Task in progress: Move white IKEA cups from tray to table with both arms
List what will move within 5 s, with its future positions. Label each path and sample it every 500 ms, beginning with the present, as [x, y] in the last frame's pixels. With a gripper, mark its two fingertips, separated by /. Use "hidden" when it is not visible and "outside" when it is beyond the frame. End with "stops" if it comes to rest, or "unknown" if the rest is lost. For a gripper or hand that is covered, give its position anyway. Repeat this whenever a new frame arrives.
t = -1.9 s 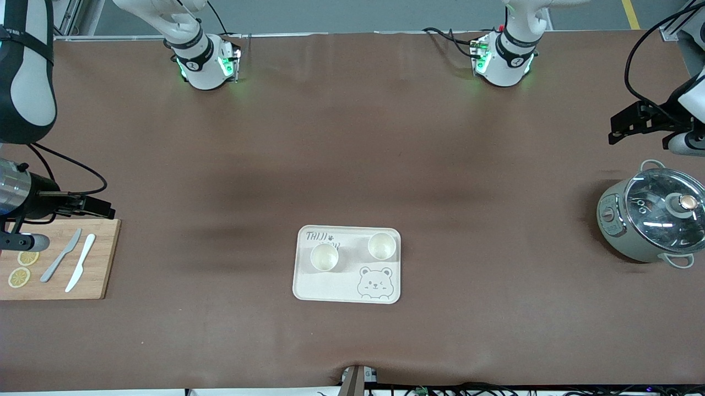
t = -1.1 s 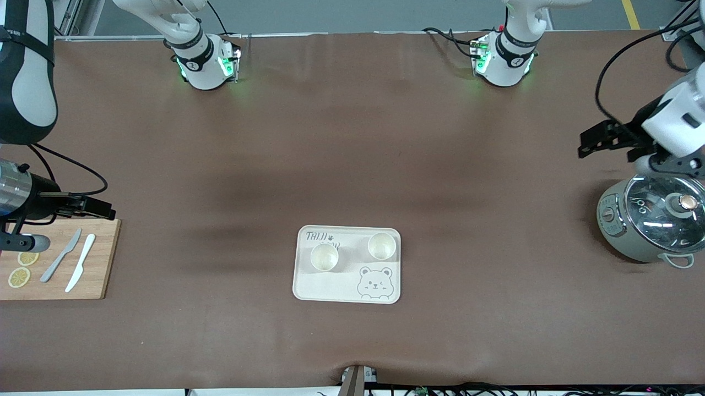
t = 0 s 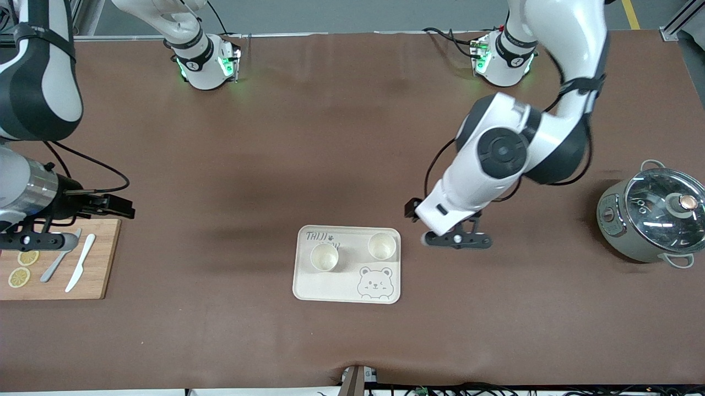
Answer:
white cup: [381, 245] [381, 245] [381, 245] [380, 245] [379, 245] [374, 248] [375, 248] [399, 237] [440, 218] [482, 199] [507, 186]
robot's left gripper: [414, 219]/[451, 221] [391, 241]/[423, 243] [388, 247]/[419, 249] [378, 245]/[408, 247] [377, 245]/[406, 246] [379, 249]/[385, 249] [384, 251]/[385, 251] [413, 239]/[414, 239] [453, 220]/[454, 220] [500, 198]/[502, 198] [536, 182]/[538, 182]
robot's right gripper: [93, 214]/[133, 214] [114, 222]/[154, 224] [157, 236]/[194, 242] [212, 243]/[246, 253] [257, 249]/[289, 257] [273, 252]/[304, 259] [283, 252]/[313, 258] [286, 251]/[316, 257] [293, 252]/[323, 256] [297, 251]/[326, 255] [301, 250]/[329, 254]

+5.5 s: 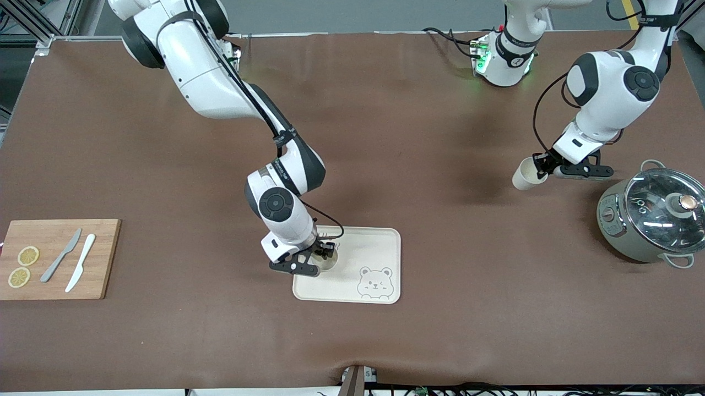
white cup: [324, 256] [323, 256] [323, 255] [320, 252] [291, 249] [245, 246] [191, 241] [162, 242] [159, 245] [168, 250] [174, 254]
robot's left gripper: [540, 177]/[542, 177] [547, 178]/[548, 178] [552, 180]/[553, 180] [550, 182]/[551, 182] [546, 183]/[554, 184] [539, 182]/[567, 184] [543, 186]/[572, 188] [554, 179]/[585, 182] [571, 183]/[604, 185] [553, 193]/[589, 190] [557, 177]/[597, 175]
robot's right gripper: [305, 253]/[324, 255] [313, 255]/[314, 256] [312, 256]/[313, 256] [310, 256]/[311, 256] [295, 248]/[296, 249] [236, 247]/[237, 247] [176, 245]/[178, 245] [148, 246]/[149, 246] [148, 251]/[149, 251] [156, 255]/[157, 255] [164, 258]/[165, 258]

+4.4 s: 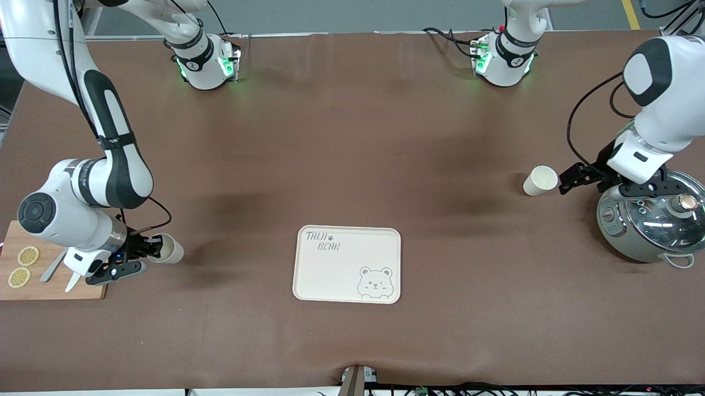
white cup: [166, 249] [173, 253] [177, 256] stops
robot's left gripper: [562, 192]/[597, 190] [551, 184]/[590, 182] [583, 158]/[629, 159] [583, 156]/[630, 157] [580, 157]/[627, 159] [583, 156]/[631, 161] [588, 156]/[638, 161] [584, 150]/[633, 158] [591, 151]/[642, 158] stops
robot's right gripper: [155, 254]/[156, 254] [162, 258]/[163, 258] [166, 261]/[167, 261] [168, 262]/[169, 261] [166, 262]/[171, 261] [153, 265]/[180, 257] [148, 265]/[178, 256] [119, 257]/[152, 247] [85, 238]/[123, 228] [56, 223]/[98, 219] [48, 211]/[91, 207]

